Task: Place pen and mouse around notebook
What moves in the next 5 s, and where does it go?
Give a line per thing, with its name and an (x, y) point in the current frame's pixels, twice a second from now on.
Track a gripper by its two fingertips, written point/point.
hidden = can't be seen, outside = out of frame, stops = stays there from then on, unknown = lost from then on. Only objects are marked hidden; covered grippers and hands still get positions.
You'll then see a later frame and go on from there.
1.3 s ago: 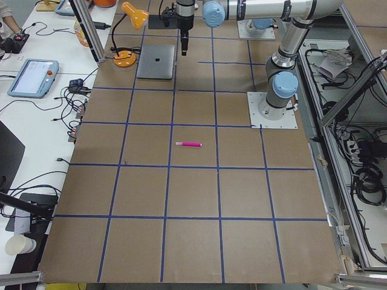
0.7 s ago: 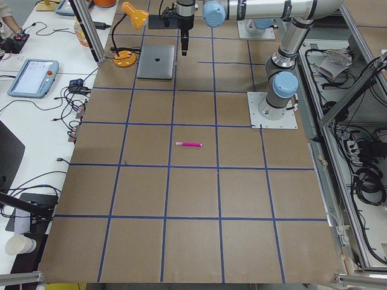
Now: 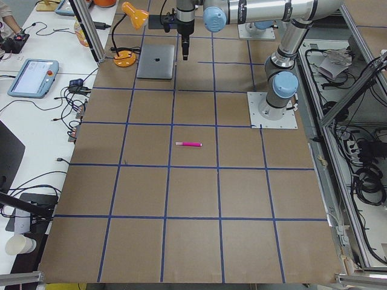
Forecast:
pink pen: (189, 144) (189, 144) (189, 144) (189, 144) (188, 143) (188, 142) (187, 128) (185, 102) (184, 77) (187, 67) (192, 63)
right gripper: (185, 60)/(185, 58) (185, 90)/(185, 87) (185, 120)/(185, 117) (185, 146)/(186, 142) (186, 145)/(186, 142) (187, 145)/(187, 141) (187, 130)/(186, 127) (186, 104)/(184, 102) (185, 79)/(183, 77) (189, 68)/(185, 67) (194, 64)/(190, 63)

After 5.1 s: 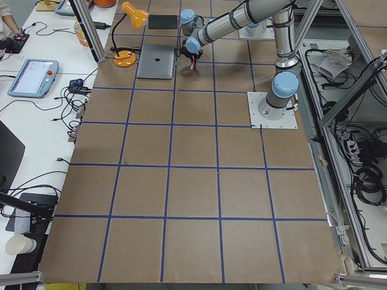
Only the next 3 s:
white computer mouse: hidden (164, 8) (163, 16) (163, 20) stops
right gripper: (195, 62)/(192, 62) (199, 61)/(195, 60) (197, 58)/(194, 57) (192, 50)/(191, 48) (190, 41)/(190, 39) (190, 41)/(190, 39) (191, 45)/(191, 42)
left gripper: outside (163, 11)/(163, 6) (161, 19)/(161, 14) (161, 23)/(161, 17) (161, 22)/(161, 17) outside outside

